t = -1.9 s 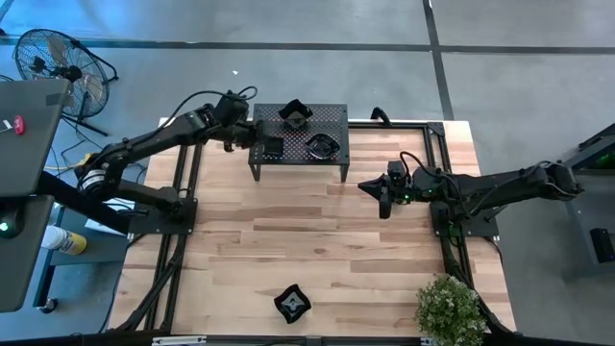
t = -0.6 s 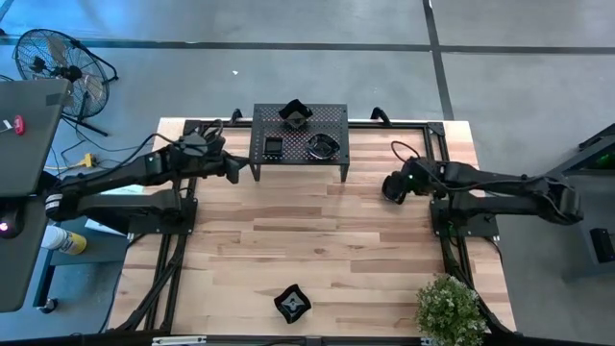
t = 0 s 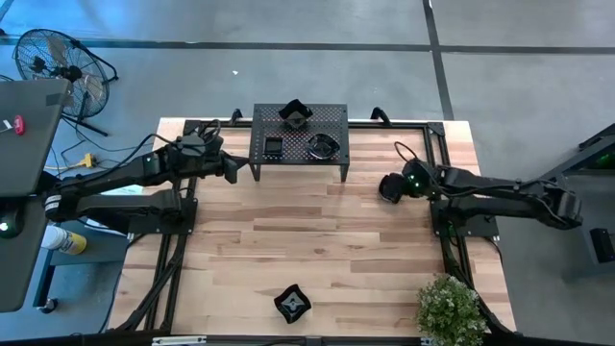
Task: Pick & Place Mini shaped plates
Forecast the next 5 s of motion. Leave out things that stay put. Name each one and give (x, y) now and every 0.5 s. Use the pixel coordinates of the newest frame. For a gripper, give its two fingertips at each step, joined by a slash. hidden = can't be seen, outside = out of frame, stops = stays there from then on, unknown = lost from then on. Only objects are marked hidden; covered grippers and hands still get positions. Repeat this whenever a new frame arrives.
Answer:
black rounded mini plate: (392, 188) (376, 160) (330, 144) (321, 142) stops
robot's left gripper: (249, 159)/(249, 159) (247, 157)/(247, 157) (250, 159)/(250, 159) (250, 161)/(250, 161) (251, 162)/(251, 162) (251, 162)/(251, 162) (252, 164)/(252, 164) (261, 184)/(261, 184) (274, 237)/(274, 237) (286, 275)/(289, 281) (282, 284)/(286, 290)
robot's right gripper: (397, 189)/(398, 190) (391, 163)/(392, 163) (341, 135)/(341, 135) (323, 132)/(323, 131) (323, 134)/(324, 133) (326, 128)/(328, 123) (311, 134)/(311, 133) (315, 167)/(315, 167) (366, 172)/(366, 172) (373, 182)/(373, 182) (373, 183)/(373, 183)

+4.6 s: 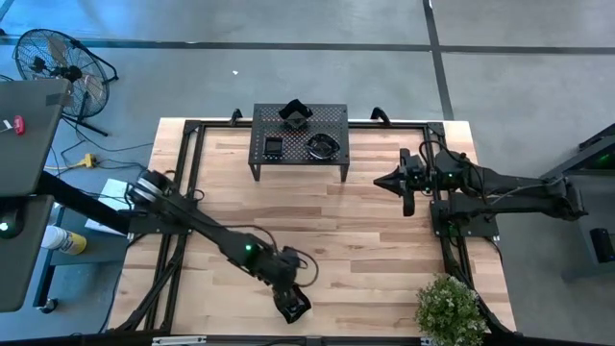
black wavy square mini plate: (292, 304) (289, 300) (285, 296) (296, 198) (286, 111) (291, 110) (293, 111) stops
robot's left gripper: (288, 280)/(291, 288) (283, 285)/(287, 291) (282, 282)/(282, 283) (287, 192)/(287, 192) (274, 105)/(274, 105) (281, 100)/(281, 100) (282, 100)/(282, 100) (280, 98)/(284, 101) (280, 110)/(281, 111) (247, 146)/(247, 146) (248, 152)/(248, 152)
robot's right gripper: (373, 183)/(373, 182) (373, 183)/(373, 183) (373, 182)/(373, 181) (373, 176)/(373, 176) (376, 163)/(376, 163) (378, 158)/(378, 157) (379, 156)/(379, 155) (380, 153)/(381, 152) (380, 152)/(380, 152) (380, 155)/(380, 155) (387, 172)/(387, 172)

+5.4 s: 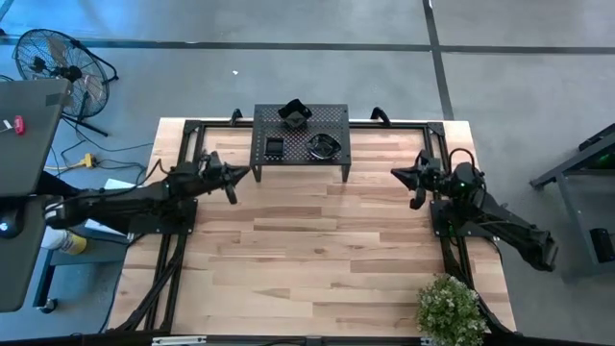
robot's left gripper: (251, 168)/(252, 168) (251, 169)/(251, 169) (238, 168)/(238, 168) (236, 162)/(236, 162) stops

